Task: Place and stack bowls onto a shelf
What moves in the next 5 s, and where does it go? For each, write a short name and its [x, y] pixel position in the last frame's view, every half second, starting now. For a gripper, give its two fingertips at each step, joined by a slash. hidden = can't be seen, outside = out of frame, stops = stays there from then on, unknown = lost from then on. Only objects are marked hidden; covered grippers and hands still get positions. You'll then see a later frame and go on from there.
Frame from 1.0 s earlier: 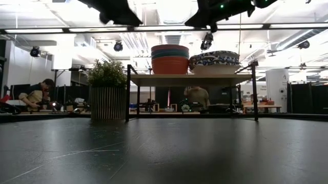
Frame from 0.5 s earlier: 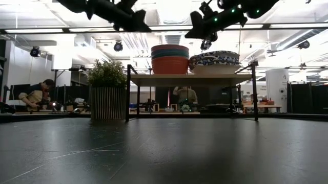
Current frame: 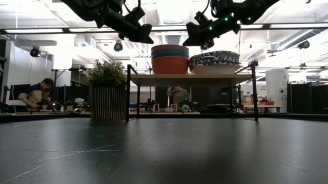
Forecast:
left gripper: [154, 43]/[152, 26] [154, 45]/[152, 29] [153, 48]/[153, 32] [153, 49]/[152, 32] [142, 36]/[141, 20] [108, 7]/[108, 5] [97, 18]/[97, 15] [86, 29]/[86, 25] [89, 37]/[89, 34] [91, 39]/[91, 36] [91, 39]/[91, 36]
right gripper: [182, 44]/[187, 24] [184, 45]/[187, 26] [185, 46]/[187, 27] [186, 44]/[188, 26] [194, 35]/[200, 17] [227, 27]/[226, 23] [244, 27]/[244, 23] [261, 27]/[261, 23] [262, 34]/[263, 31] stops

